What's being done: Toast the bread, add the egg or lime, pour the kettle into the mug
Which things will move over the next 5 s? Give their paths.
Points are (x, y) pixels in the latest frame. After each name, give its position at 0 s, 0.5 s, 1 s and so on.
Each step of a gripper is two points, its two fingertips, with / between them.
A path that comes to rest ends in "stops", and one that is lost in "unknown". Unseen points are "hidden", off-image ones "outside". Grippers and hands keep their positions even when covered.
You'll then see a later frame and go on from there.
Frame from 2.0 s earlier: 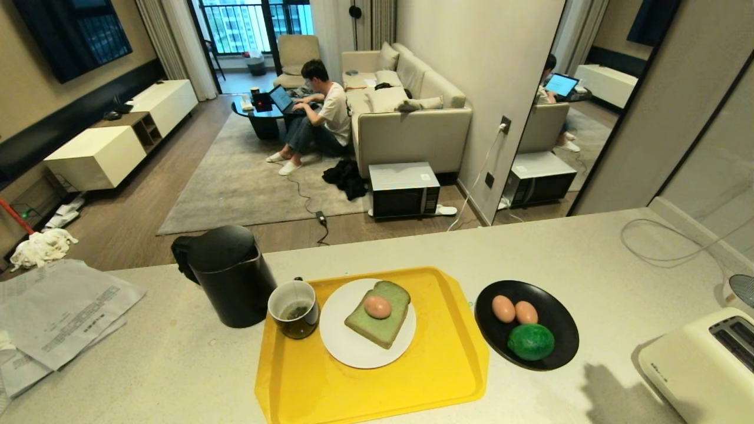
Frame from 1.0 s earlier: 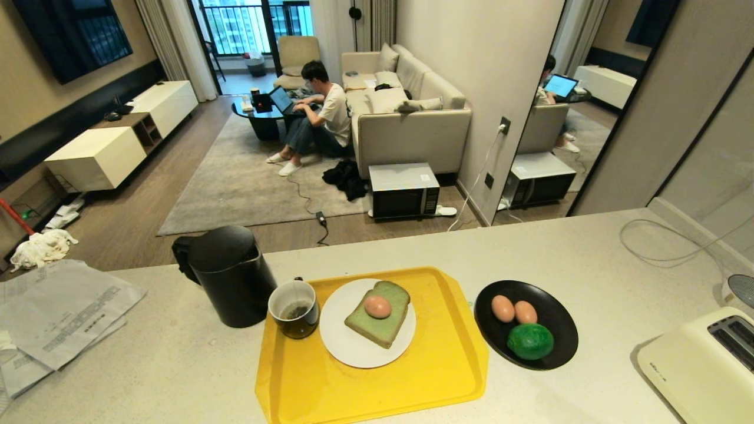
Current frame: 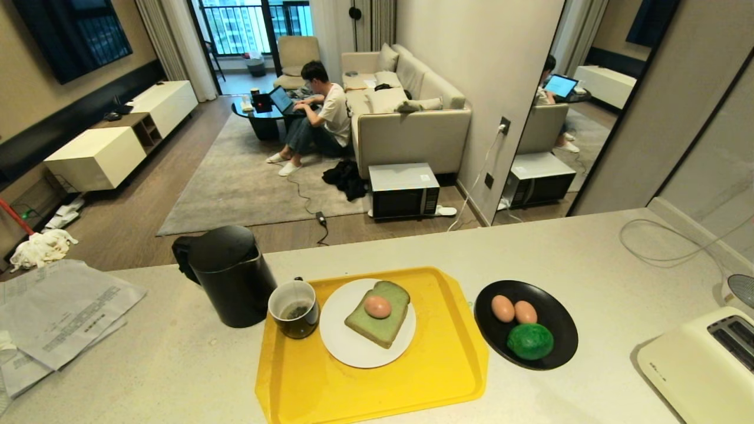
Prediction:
black electric kettle: (230, 277) (230, 277) (230, 277) (230, 277) (230, 277) (230, 277) (234, 265) (243, 247) stops

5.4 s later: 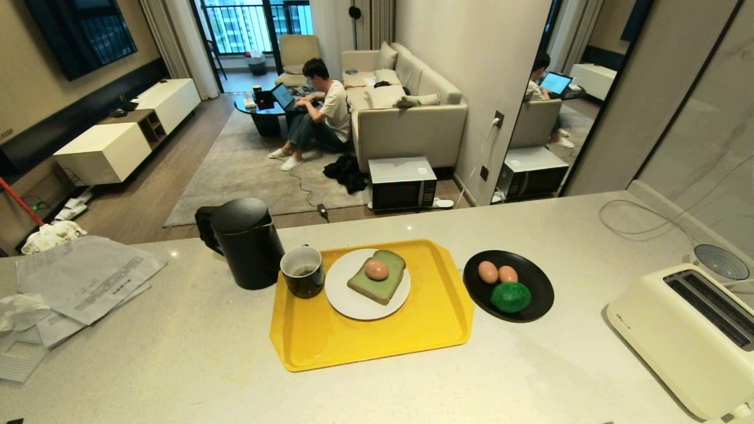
black electric kettle: (245, 243) (244, 241) (243, 238) (243, 238) (244, 238) (266, 238) (269, 238) (267, 234) (265, 230) stops

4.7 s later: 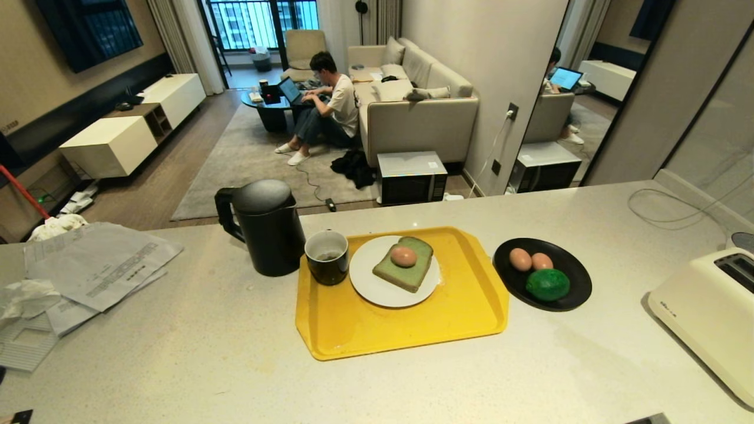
black electric kettle: (264, 227) (264, 227) (264, 227) (263, 227) (263, 226) (263, 226) (260, 221) (252, 210) (243, 200) (242, 201) (240, 205)
robot's left gripper: outside outside outside (12, 221)/(14, 221) (77, 145)/(78, 145) (55, 157)/(57, 157) (45, 173)/(47, 173) (52, 186)/(53, 186) (52, 189)/(53, 189) (40, 189)/(42, 189) (32, 194)/(34, 194)

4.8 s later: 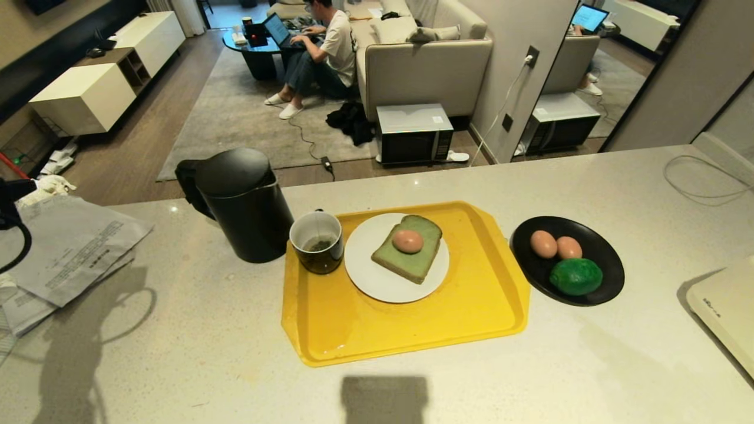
robot's left gripper: (34, 192)/(36, 192) (31, 196)/(32, 196) (51, 216)/(52, 216) (75, 222)/(76, 222) (112, 223)/(113, 223) (118, 206)/(119, 207) (117, 204)/(118, 204) (112, 204)/(137, 207) (127, 200)/(165, 206) (140, 198)/(183, 207) (152, 193)/(194, 201)

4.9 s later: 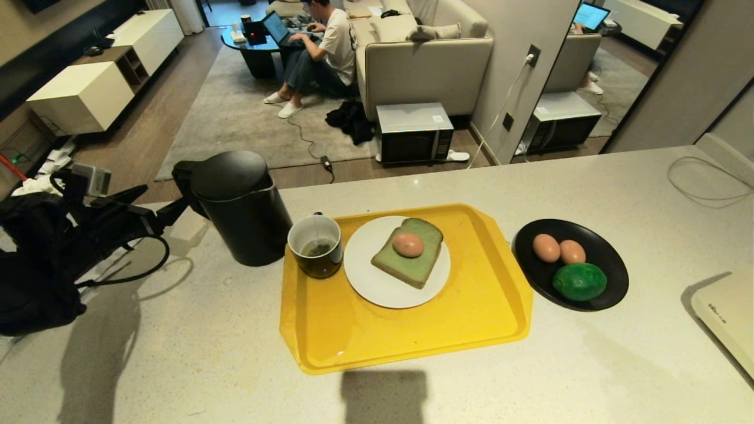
black electric kettle: (238, 207) (238, 207) (239, 207) (239, 207) (238, 206) (230, 200) (220, 191) (211, 175) (220, 175) (228, 174) (234, 174)
robot's left gripper: (149, 192)/(192, 201) (168, 189)/(209, 198) (178, 179)/(218, 189) (185, 180)/(224, 190) (201, 181)/(214, 184) (198, 176)/(207, 178) (180, 157)/(189, 159) (165, 141)/(176, 144) (147, 111)/(159, 118) (172, 107)/(184, 117) (199, 123)/(209, 133)

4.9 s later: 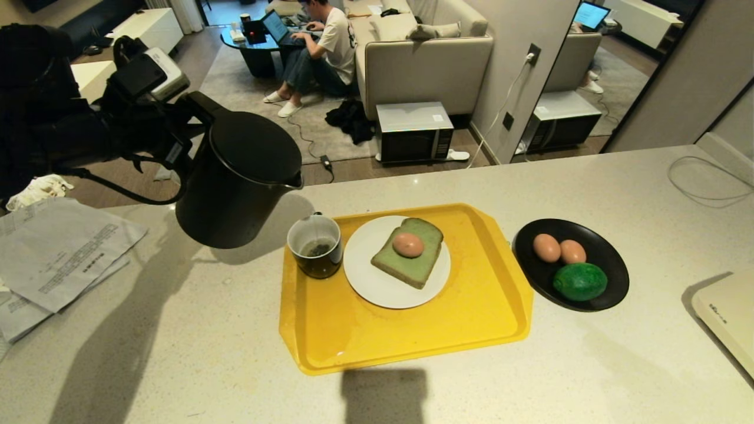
black electric kettle: (234, 173) (232, 178) (229, 183) (236, 180) (228, 180) (226, 180) (226, 181) (223, 184) (218, 185) (214, 180) (210, 176)
robot's left gripper: (195, 116)/(206, 127) (204, 134)/(213, 146) (202, 124)/(210, 136) (207, 112)/(215, 126) (203, 109)/(210, 124) (200, 107)/(207, 122) (205, 111)/(212, 126) (202, 109)/(209, 124) (197, 109)/(203, 125) (190, 103)/(197, 119) (184, 98)/(191, 114)

